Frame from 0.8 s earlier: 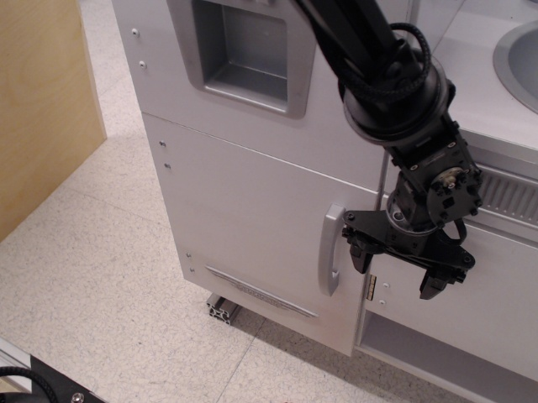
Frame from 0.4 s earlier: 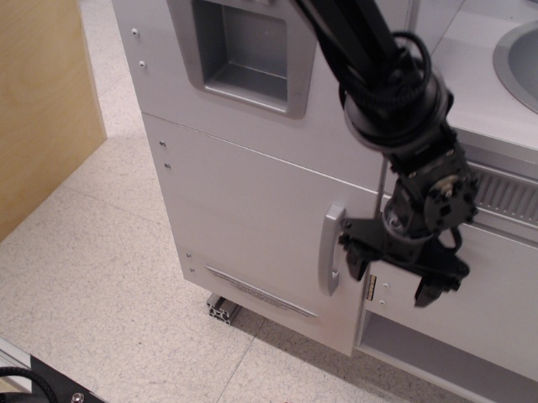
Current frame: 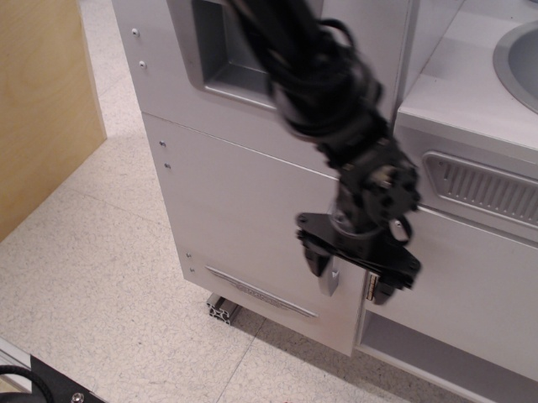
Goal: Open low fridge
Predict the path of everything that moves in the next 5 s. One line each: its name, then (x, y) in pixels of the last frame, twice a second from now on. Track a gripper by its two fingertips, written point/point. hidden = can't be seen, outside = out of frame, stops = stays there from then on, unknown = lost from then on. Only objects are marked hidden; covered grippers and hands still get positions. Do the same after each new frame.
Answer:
white fridge door with gray handle: (263, 236) (263, 236) (263, 236) (262, 237) (254, 245) (246, 253) (238, 261) (238, 261) (235, 263) (216, 272) (187, 284)
black robot gripper: (319, 276)/(378, 305) (290, 250)/(348, 272) (292, 233)/(346, 254) (305, 239)/(334, 250) (284, 232)/(323, 246) (264, 225)/(313, 241) (243, 217)/(302, 237) (302, 220)/(360, 242) (300, 246)/(355, 270) (257, 270)/(312, 295) (207, 271)/(259, 296)

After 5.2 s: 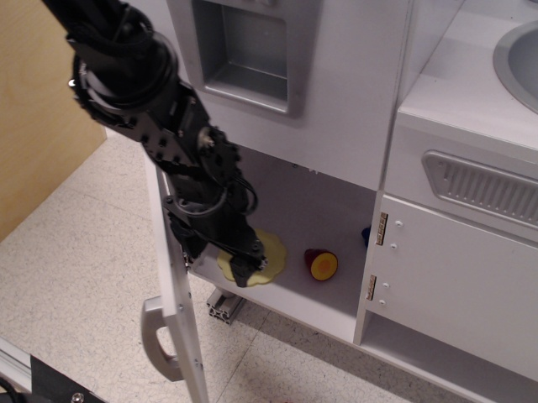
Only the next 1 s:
white fridge door with gray handle: (175, 288) (147, 293) (101, 285)
black robot gripper: (192, 262)/(241, 286) (169, 242)/(210, 272) (130, 228)/(162, 262)

